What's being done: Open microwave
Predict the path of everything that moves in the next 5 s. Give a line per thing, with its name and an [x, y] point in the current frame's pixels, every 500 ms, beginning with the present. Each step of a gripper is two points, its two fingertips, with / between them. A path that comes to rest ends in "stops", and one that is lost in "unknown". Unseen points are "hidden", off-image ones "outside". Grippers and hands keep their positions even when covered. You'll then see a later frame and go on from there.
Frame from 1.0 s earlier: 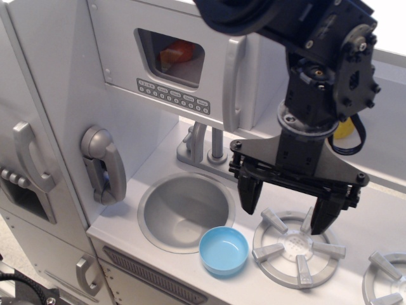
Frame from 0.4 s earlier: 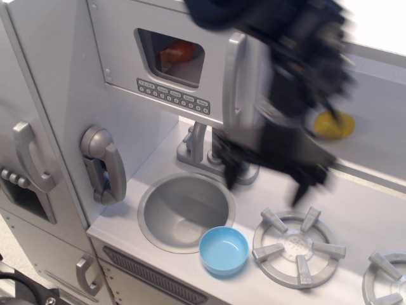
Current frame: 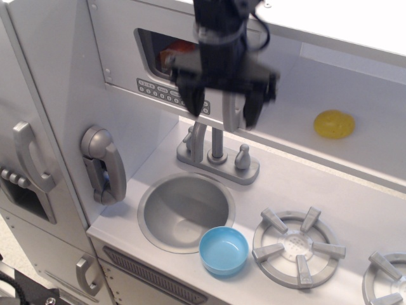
grey microwave door: [171, 62] [171, 62] [171, 62] [168, 68] [163, 76] [163, 76] [163, 76] [157, 79] [126, 97] [70, 111] [69, 111]
black robot gripper: [195, 117]/[250, 128] [195, 84]/[245, 90] [212, 84]/[241, 87] [204, 94]/[224, 98] [145, 111]/[191, 125] [240, 134]/[299, 150] [298, 101]/[360, 107] [237, 87]/[293, 93] [155, 97]/[204, 105] [98, 116]/[146, 129] [105, 100]/[155, 109]

